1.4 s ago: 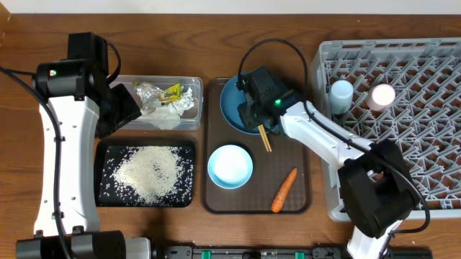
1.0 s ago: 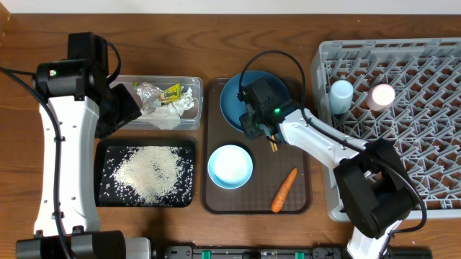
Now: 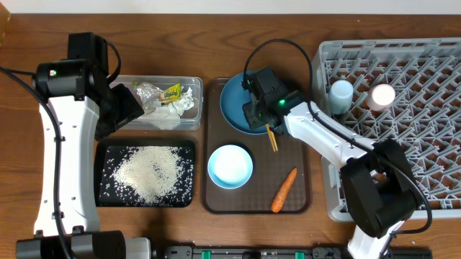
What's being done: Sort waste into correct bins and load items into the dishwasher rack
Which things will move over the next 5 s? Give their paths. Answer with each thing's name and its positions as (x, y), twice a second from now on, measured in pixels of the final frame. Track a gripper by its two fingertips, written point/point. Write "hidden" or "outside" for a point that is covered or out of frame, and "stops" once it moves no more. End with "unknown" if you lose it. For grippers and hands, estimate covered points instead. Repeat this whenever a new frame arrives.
wooden chopsticks: (267, 119) (267, 119) (267, 119) (266, 119) (266, 116) (292, 105) (367, 116) (364, 124) (359, 132) stops
robot's right gripper: (250, 113)/(262, 108) (259, 114)/(272, 110) (261, 115)/(271, 112) (262, 117)/(266, 116) (262, 114)/(264, 114) (294, 101)/(296, 101) (366, 113)/(369, 113) (363, 122)/(366, 122) (350, 122)/(375, 123) (350, 107)/(374, 108) (289, 125)/(306, 123)

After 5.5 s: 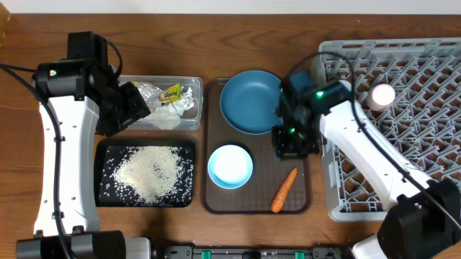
orange carrot: (284, 191) (284, 191) (284, 191) (284, 191) (284, 191) hidden hidden hidden (143, 169) (145, 178) hidden
robot's left gripper: (127, 124)/(146, 113) (179, 123)/(194, 121) (237, 147)/(255, 151) (264, 178)/(283, 185) (271, 188)/(289, 196) (277, 199)/(290, 206) (276, 197)/(282, 200) (201, 151)/(208, 150) (145, 180)/(150, 175) (139, 185)/(151, 175) (138, 162)/(152, 152)
robot's right gripper: (277, 159)/(281, 159) (278, 128)/(299, 132) (357, 86)/(395, 104) (368, 86)/(406, 105) stops

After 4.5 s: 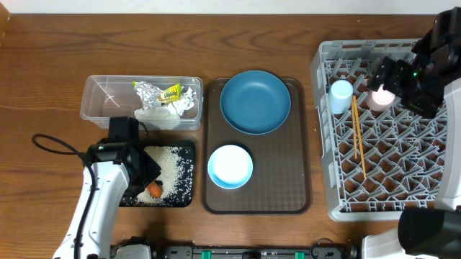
small light blue bowl: (230, 166) (230, 166) (230, 166) (230, 166) (230, 166) (230, 166) (230, 166) (244, 167) stops
robot's left gripper: (139, 185)/(151, 175) (138, 162)/(152, 152) (185, 150)/(200, 147) (201, 153)/(217, 154) (146, 129)/(169, 121) (111, 141)/(140, 124) stops
robot's right gripper: (368, 86)/(406, 105) (368, 86)/(406, 105) (368, 86)/(406, 105) (368, 86)/(406, 105) (365, 80)/(400, 98) (286, 102)/(311, 102) (239, 152)/(258, 147) (239, 173)/(256, 167) (232, 160)/(252, 152) (254, 165)/(272, 157) (263, 162)/(263, 162)

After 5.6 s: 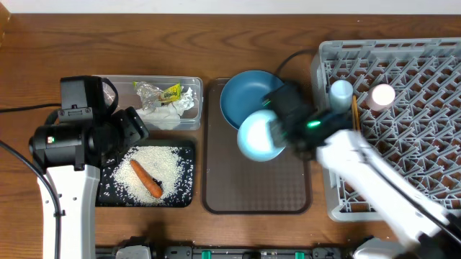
small light blue bowl: (262, 135) (403, 50) hidden (452, 69) (446, 74) (435, 84) stops
dark blue plate: (255, 102) (255, 102) (255, 102) (255, 102) (255, 102) (255, 102) (255, 102) (255, 102) (256, 102) (263, 106) (275, 98)
robot's right gripper: (288, 126)/(288, 126) (443, 56)/(443, 56) outside outside (437, 66)/(447, 61) (398, 59)/(418, 47) (320, 57)/(339, 48) (236, 103)/(250, 96) (224, 120)/(237, 113) (233, 121)/(233, 121) (234, 109)/(234, 109)

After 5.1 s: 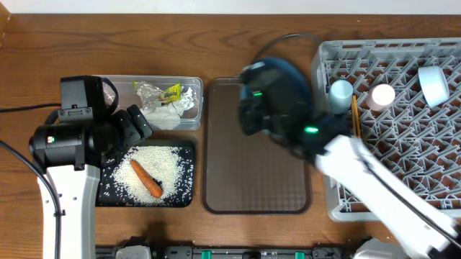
dark blue plate: (277, 96) (359, 100) (415, 113) (415, 113) (431, 123) (432, 136) (434, 149) stops
robot's right gripper: (244, 104)/(244, 104) (345, 97)/(345, 97) (407, 98)/(407, 98) (421, 101)/(421, 101) (447, 113)/(446, 114) outside outside (397, 81)/(416, 90) (326, 87)/(354, 84) (323, 89)/(351, 85) (324, 81)/(358, 69)

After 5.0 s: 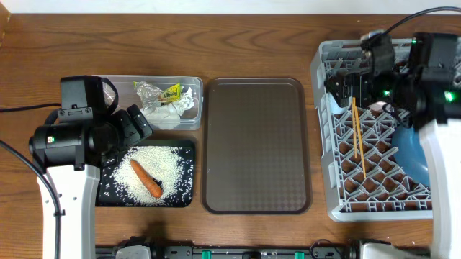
robot's left gripper: (108, 145)/(144, 124) (108, 145)/(144, 124) (108, 145)/(144, 124) (108, 145)/(144, 124) (108, 145)/(144, 124) (108, 145)/(144, 124) (106, 145)/(143, 124) (107, 154)/(148, 146) (126, 136)/(159, 136) (143, 144)/(172, 142) (142, 148)/(175, 147)
robot's right gripper: (324, 81)/(358, 69) (321, 123)/(371, 78) (316, 149)/(361, 126) (314, 153)/(354, 138) (315, 156)/(353, 144) stops

